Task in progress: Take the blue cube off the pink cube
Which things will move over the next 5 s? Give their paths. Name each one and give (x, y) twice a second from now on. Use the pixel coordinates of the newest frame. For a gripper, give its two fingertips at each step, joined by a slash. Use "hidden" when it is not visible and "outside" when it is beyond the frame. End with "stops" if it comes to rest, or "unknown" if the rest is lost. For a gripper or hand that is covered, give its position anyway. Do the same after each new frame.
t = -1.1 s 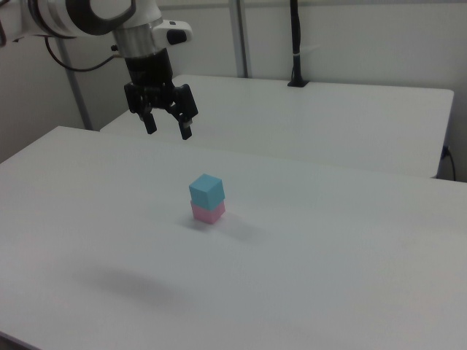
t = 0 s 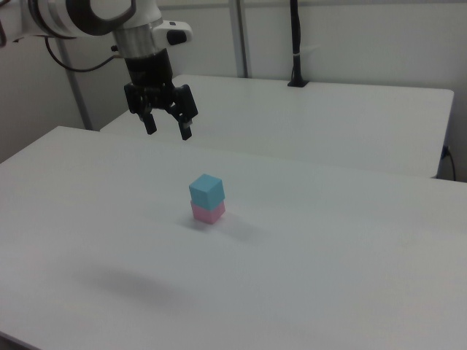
blue cube: (207, 192) (207, 192) (207, 192) (207, 192) (207, 192) (207, 191) (200, 189) (167, 180) (147, 180) (144, 192) (143, 200)
gripper: (187, 138)/(154, 133) (189, 141)/(152, 139) (205, 155)/(168, 155) (220, 183)/(190, 176) (213, 190)/(187, 181) (216, 195)/(192, 186) (211, 192)/(197, 186) (174, 172)/(159, 168) (144, 183)/(130, 178) (149, 197)/(133, 193) (152, 190)/(130, 183)

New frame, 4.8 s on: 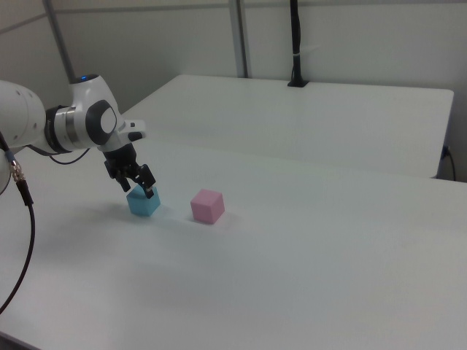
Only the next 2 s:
gripper: (151, 197)/(129, 191) (157, 163)/(137, 157) (169, 134)/(152, 125) (202, 130)/(171, 128) unknown

